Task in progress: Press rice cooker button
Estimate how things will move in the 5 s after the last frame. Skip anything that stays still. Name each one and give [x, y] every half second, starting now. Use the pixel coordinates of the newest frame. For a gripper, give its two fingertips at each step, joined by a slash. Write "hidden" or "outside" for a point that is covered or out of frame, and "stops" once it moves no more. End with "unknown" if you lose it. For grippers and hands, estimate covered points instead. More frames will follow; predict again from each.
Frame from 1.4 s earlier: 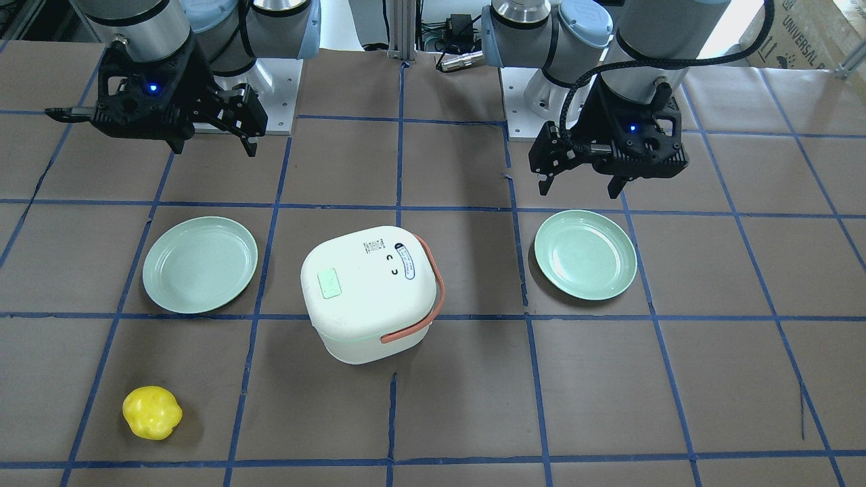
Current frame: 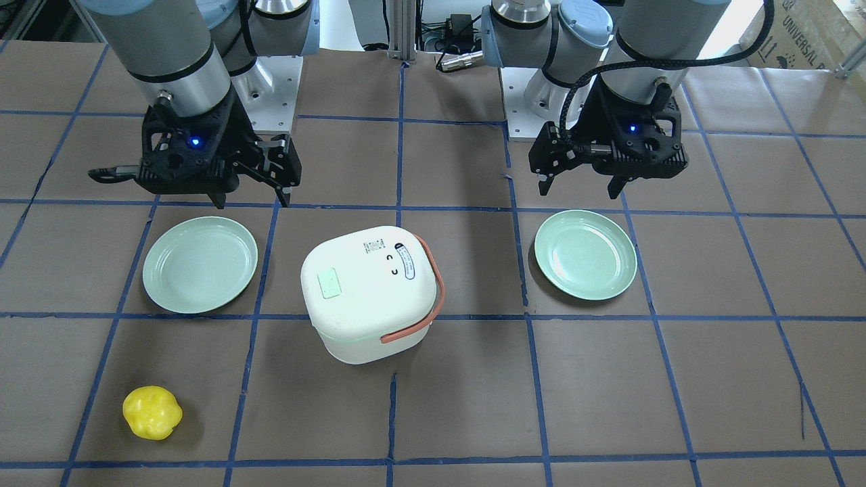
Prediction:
robot's right gripper: [283, 201]/[222, 202] [300, 241]/[285, 242] [299, 255]/[298, 255] [313, 270]/[312, 270] [320, 280]/[318, 280] [323, 282]/[321, 282] [324, 285]/[321, 285] [325, 286]/[321, 287] [323, 276]/[316, 276] [328, 207]/[276, 209] [316, 169]/[237, 170]

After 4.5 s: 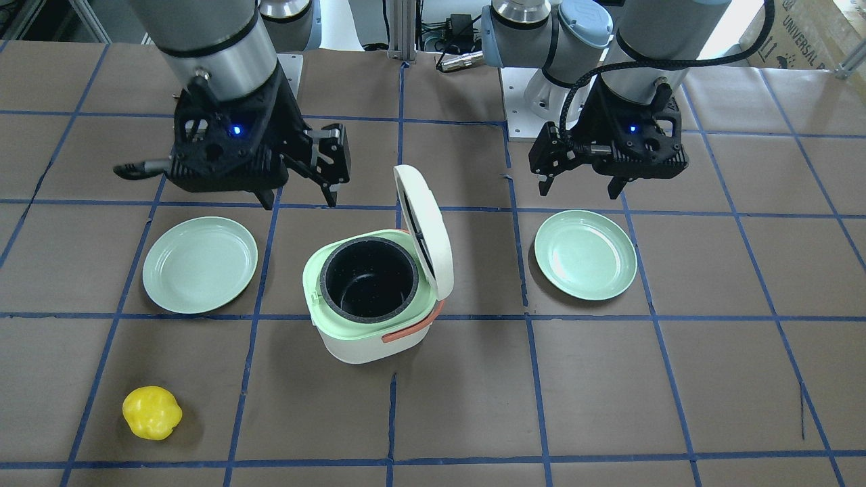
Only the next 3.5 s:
robot's right gripper: [328, 207]/[276, 209] [316, 169]/[237, 170] [278, 178]/[201, 180] [253, 156]/[184, 156] [230, 154]/[162, 151] stops

